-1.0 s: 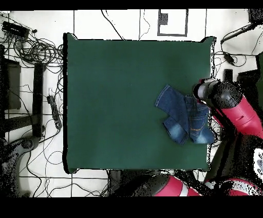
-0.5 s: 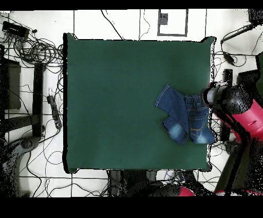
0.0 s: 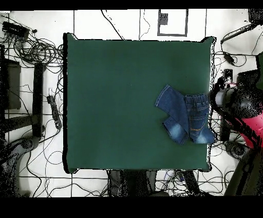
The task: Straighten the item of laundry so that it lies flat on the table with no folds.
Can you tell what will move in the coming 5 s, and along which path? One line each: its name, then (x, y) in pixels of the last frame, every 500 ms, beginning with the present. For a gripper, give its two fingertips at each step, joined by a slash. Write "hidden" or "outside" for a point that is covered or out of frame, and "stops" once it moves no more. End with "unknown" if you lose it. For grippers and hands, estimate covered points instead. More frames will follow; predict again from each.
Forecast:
gripper: (224, 90)/(222, 99) (223, 89)/(222, 98) (222, 88)/(220, 97) (219, 85)/(218, 94) (220, 84)/(219, 93) (214, 82)/(213, 92) (205, 84)/(205, 92) (193, 81)/(193, 90) (186, 84)/(186, 92) (182, 94)/(182, 102) (182, 100)/(182, 108)

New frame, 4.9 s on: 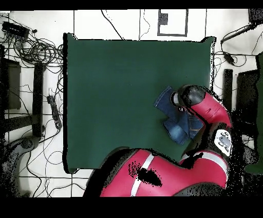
gripper: (182, 100)/(182, 107) (187, 100)/(187, 108) (189, 100)/(189, 108) (189, 100)/(189, 108) (194, 95)/(194, 103) (210, 86)/(209, 94) (209, 87)/(208, 96) (206, 89)/(205, 98) (203, 89)/(202, 98) (200, 89)/(200, 97) (197, 90)/(197, 98)

